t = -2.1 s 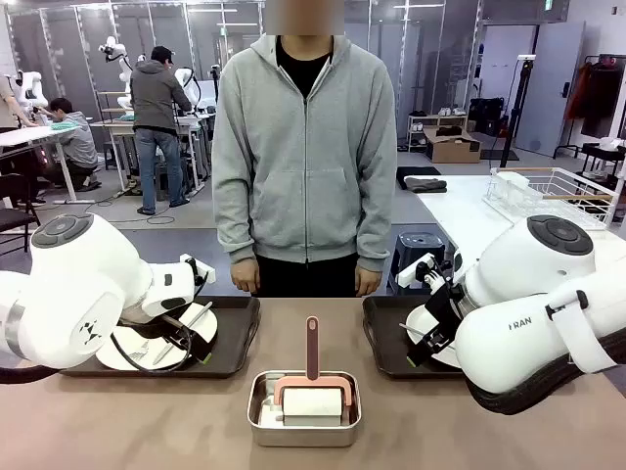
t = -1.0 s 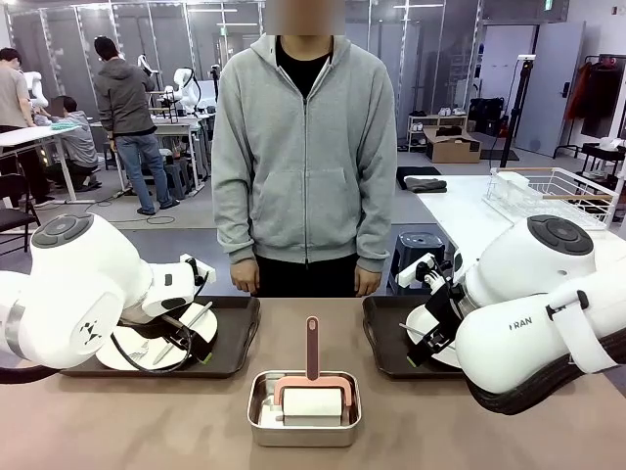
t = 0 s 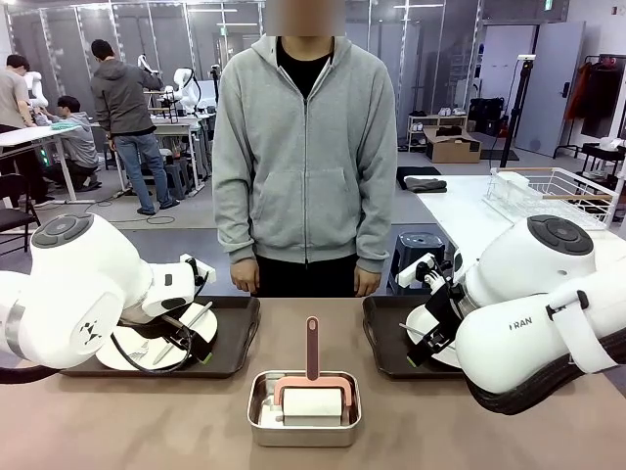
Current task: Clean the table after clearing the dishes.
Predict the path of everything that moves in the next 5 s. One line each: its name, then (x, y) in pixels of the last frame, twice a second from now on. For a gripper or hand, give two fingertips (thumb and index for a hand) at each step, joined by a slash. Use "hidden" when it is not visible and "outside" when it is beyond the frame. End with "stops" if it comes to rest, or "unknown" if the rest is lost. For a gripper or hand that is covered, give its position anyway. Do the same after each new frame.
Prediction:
dark brown tray: (156, 336) (156, 336) (156, 336) (156, 336) (156, 336) (156, 336) (156, 336) (156, 336) (156, 336) (188, 321) (241, 297)
white plate: (155, 335) (155, 335) (155, 335) (155, 335) (155, 335) (155, 335) (155, 335) (155, 335) (155, 335) (184, 320) (233, 295)
silver fork: (154, 334) (154, 334) (154, 334) (154, 334) (154, 334) (154, 334) (154, 334) (154, 334) (154, 334) (181, 320) (227, 296)
silver knife: (183, 333) (183, 333) (183, 333) (183, 333) (183, 333) (183, 333) (183, 333) (183, 333) (183, 333) (209, 317) (251, 292)
hand on the left: (257, 286)/(252, 292) (257, 286)/(252, 292) (257, 286)/(252, 292) (257, 286)/(252, 292) (259, 285)/(254, 291) (262, 284)/(257, 290) (264, 281)/(259, 288) (221, 273)/(216, 281) (140, 286)/(131, 294) (124, 289)/(114, 298) (160, 278)/(151, 287)
hand on the right: (356, 288)/(359, 295) (356, 288)/(359, 295) (355, 288)/(358, 295) (355, 288)/(358, 296) (357, 288)/(360, 296) (360, 289)/(363, 296) (370, 293)/(375, 300) (344, 283)/(344, 292) (284, 288)/(287, 303) (275, 287)/(284, 300) (306, 270)/(319, 277)
robot's left gripper: (205, 359)/(175, 337) (208, 331)/(177, 316) (191, 279)/(174, 288) (106, 273)/(102, 303) outside outside outside stops
robot's right gripper: (447, 337)/(415, 360) (439, 315)/(407, 331) (442, 297)/(420, 288) (509, 306)/(503, 275) (620, 325)/(616, 286) outside outside stops

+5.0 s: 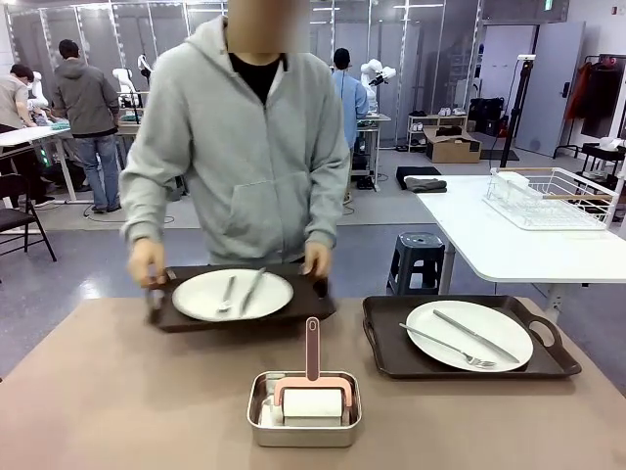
dark brown tray: (241, 297) (379, 247) (443, 219) (455, 216) (468, 212) stops
white plate: (233, 295) (374, 245) (445, 219) (455, 215) (465, 211) stops
silver fork: (227, 296) (371, 249) (449, 222) (458, 218) (467, 213) stops
silver knife: (251, 292) (380, 241) (440, 215) (450, 211) (460, 208) (464, 208) (464, 208) (464, 208) hidden hidden hidden
gray cloth: (425, 184) (425, 184) (425, 184) hidden hidden hidden hidden hidden (454, 156) (468, 148) (469, 145)
hand on the left: (160, 278)/(151, 287) (320, 250)/(313, 262) (443, 235)/(434, 245) (459, 227)/(451, 237) (475, 218)/(468, 230) (474, 216)/(468, 228) (477, 210)/(465, 218) (459, 205)/(452, 210) (467, 184)/(461, 191) (470, 153)/(468, 161) (464, 149)/(462, 158)
hand on the right: (306, 270)/(319, 277) (383, 220)/(396, 221) (403, 197)/(413, 198) outside outside outside outside outside outside outside outside
robot's left gripper: outside outside outside outside (94, 216)/(101, 227) (180, 286)/(194, 272) (191, 306)/(206, 289) (200, 308)/(214, 291) (265, 328)/(275, 313) (290, 339)/(297, 328) (297, 346)/(306, 338)

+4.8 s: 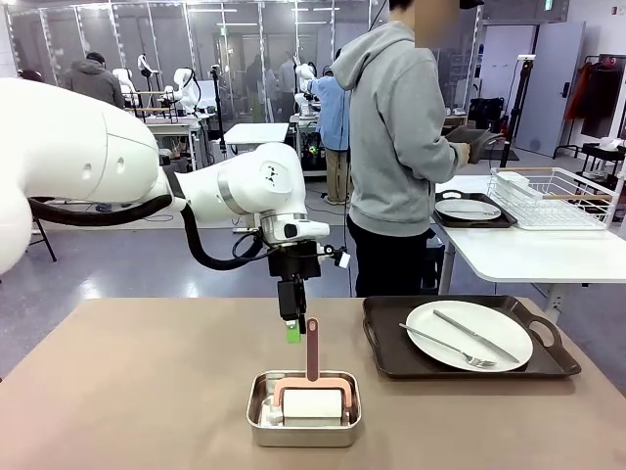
silver fork: (471, 211) (471, 211) (471, 211) (471, 211) (471, 211) (471, 211) (471, 211) (471, 211) (473, 195) hidden hidden
silver knife: hidden hidden hidden hidden (506, 166) (505, 175) (505, 183) stops
pink lint roller: (313, 380) (313, 380) (313, 381) (312, 382) (310, 378) (302, 355) (293, 331) (239, 305) (237, 308) (236, 305) (221, 317)
gray cloth: (473, 143) (463, 147) (451, 154) (440, 161) (431, 166) hidden hidden hidden hidden (468, 171) (465, 170)
hand on the left: (468, 147)/(467, 157) (458, 152)/(456, 161) (478, 152)/(475, 161) (498, 152)/(494, 161) (510, 157)/(504, 165) (491, 183)/(484, 189) (471, 209)/(463, 213) (472, 211)/(462, 214) (481, 189)/(472, 199) (466, 162)/(464, 171) (468, 157)/(466, 166)
robot's left gripper: (295, 342)/(303, 334) (301, 348)/(309, 341) (309, 349)/(316, 344) (311, 354)/(314, 351) (311, 352)/(312, 351) (312, 350)/(313, 349) (297, 302)/(294, 301) (244, 273)/(236, 271) (237, 278)/(229, 275) (234, 274)/(226, 273) (216, 290)/(206, 292)

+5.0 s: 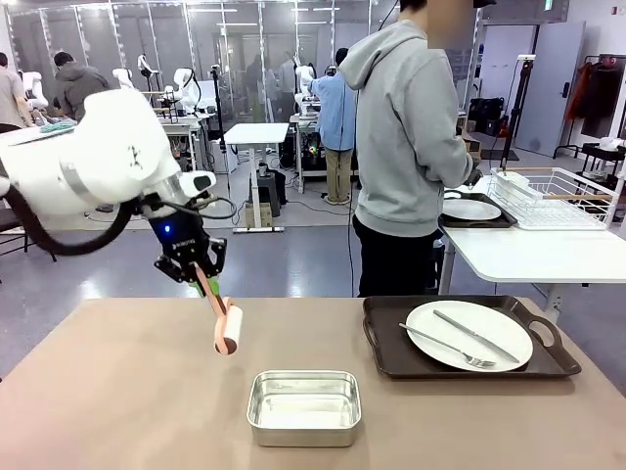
white plate: (468, 210) (468, 210) (468, 210) (468, 210) (468, 210) (468, 210) (467, 208) (456, 201) (451, 183) (464, 179) (459, 179)
silver fork: hidden hidden hidden (521, 145) (513, 178) (509, 186) stops
pink lint roller: (221, 317) (234, 327) (225, 331) (213, 335) (171, 339) (128, 341) (91, 340) (70, 319) (73, 279) (74, 286) (79, 287)
gray cloth: (465, 170) (466, 169) (456, 170) (446, 170) hidden hidden hidden hidden (468, 171) (458, 170) (457, 169)
hand on the left: (468, 157)/(466, 166) (468, 157)/(466, 165) (495, 149)/(495, 157) (528, 141)/(529, 150) (528, 171)/(523, 181) (513, 192)/(505, 202) (495, 202)/(486, 212) (482, 200)/(473, 208) (467, 175)/(461, 185) stops
robot's left gripper: (216, 290)/(206, 292) (225, 302)/(217, 306) (218, 309)/(210, 312) (201, 314)/(194, 318) (155, 320)/(149, 324) (109, 320)/(103, 323) (74, 317)/(66, 318) (63, 301)/(54, 300) (68, 254)/(58, 252) (69, 261)/(59, 259) (69, 261)/(59, 259)

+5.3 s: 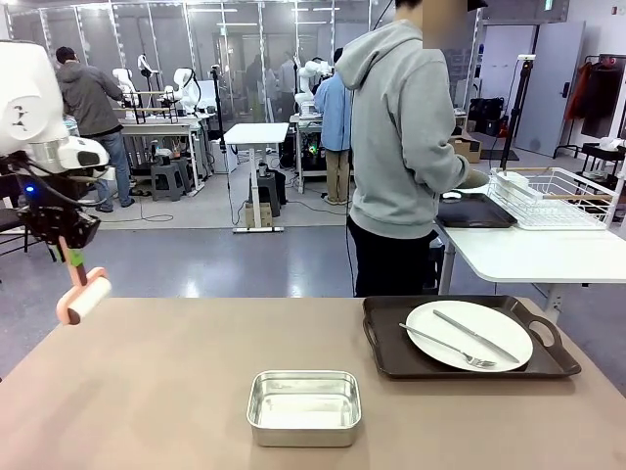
white plate: (457, 179) (457, 177) (477, 165) (526, 146) (582, 146) (582, 174) (581, 182) stops
pink lint roller: (81, 287) (167, 281) (253, 296) (307, 309) (311, 325) (308, 350) (301, 367) (299, 369) (297, 375) stops
gray cloth: (456, 168) (467, 164) (462, 161) (456, 164) (450, 171) hidden hidden hidden (449, 183) (447, 189) (446, 189)
hand on the left: (468, 173)/(463, 183) (464, 172)/(460, 181) (486, 162)/(483, 171) (533, 145)/(531, 155) (589, 137)/(585, 150) (599, 153)/(595, 167) (593, 166)/(592, 179) (521, 194)/(513, 207) (456, 222)/(445, 233) (425, 243)/(414, 250) (415, 248)/(406, 253)
robot's left gripper: (75, 261)/(65, 259) (166, 256)/(160, 252) (257, 251)/(254, 245) (305, 300)/(306, 292) (303, 293)/(304, 285) (305, 325)/(305, 317) (297, 344)/(298, 337) (295, 346)/(297, 339) (293, 356)/(295, 349) stops

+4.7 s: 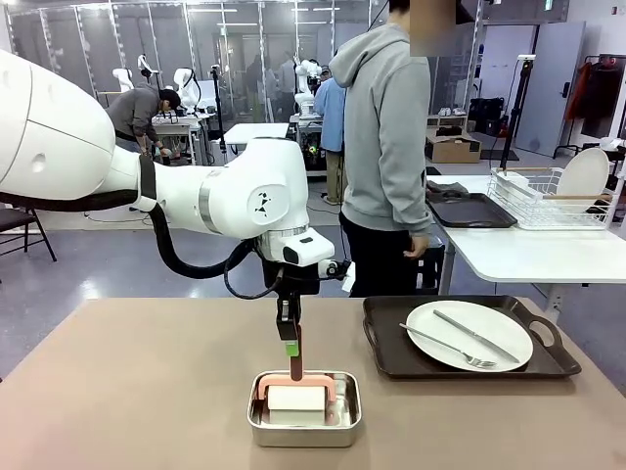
hand on the left: (415, 249)/(405, 255) (416, 247)/(406, 253) (420, 247)/(410, 252) (404, 251)/(395, 256) (335, 262)/(328, 268) (262, 271)/(257, 278) (268, 281)/(264, 288) (277, 288)/(273, 295) (260, 290)/(255, 297) (244, 292)/(239, 299) (242, 293)/(237, 300)
hand on the right: outside outside outside outside (406, 240)/(408, 247) (361, 263)/(362, 270) (366, 282)/(369, 289) (375, 293)/(379, 299) (366, 294)/(370, 301) (346, 293)/(350, 301) (346, 293)/(349, 301)
robot's left gripper: (295, 354)/(296, 348) (294, 353)/(296, 347) (292, 356)/(297, 332) (289, 347)/(294, 323) (286, 344)/(291, 317) (273, 329)/(273, 303) (275, 332)/(275, 305) (275, 331)/(275, 305) (244, 315)/(238, 300) (131, 277)/(117, 290) (48, 262)/(41, 297)

